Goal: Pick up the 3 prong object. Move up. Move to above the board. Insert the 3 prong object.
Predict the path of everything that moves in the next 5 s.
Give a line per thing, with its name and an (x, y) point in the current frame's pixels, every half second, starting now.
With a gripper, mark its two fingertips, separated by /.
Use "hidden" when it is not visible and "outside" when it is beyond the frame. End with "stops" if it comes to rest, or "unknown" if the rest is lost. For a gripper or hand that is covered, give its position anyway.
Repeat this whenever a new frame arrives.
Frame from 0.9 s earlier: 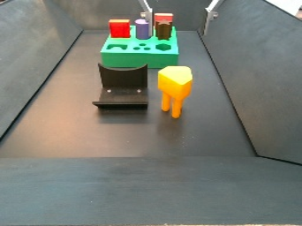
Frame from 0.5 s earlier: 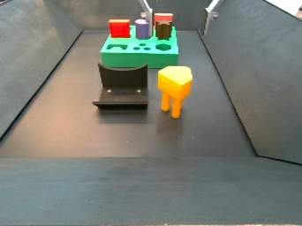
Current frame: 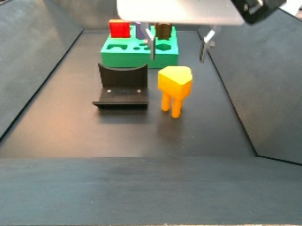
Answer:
orange three-prong object: (175, 89) (175, 89) (175, 89) (177, 90) (177, 88) (176, 88) (177, 71) (177, 41) (176, 14) (173, 1) hidden
gripper: (155, 58)/(197, 60) (157, 68)/(198, 71) (158, 77)/(197, 79) (164, 84)/(187, 85) (166, 81)/(184, 83) (166, 82)/(183, 83) (166, 66)/(184, 68) (165, 37)/(185, 39) outside/(187, 1) outside outside

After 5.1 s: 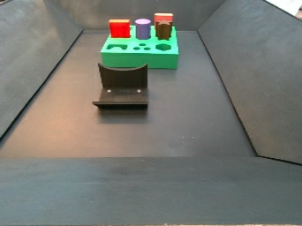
orange three-prong object: hidden hidden hidden hidden hidden hidden hidden (154, 1) (149, 9) (144, 18) (141, 25)
gripper: outside outside outside outside outside outside outside outside outside/(146, 2) (140, 9)/(141, 13) (141, 17)/(143, 21)

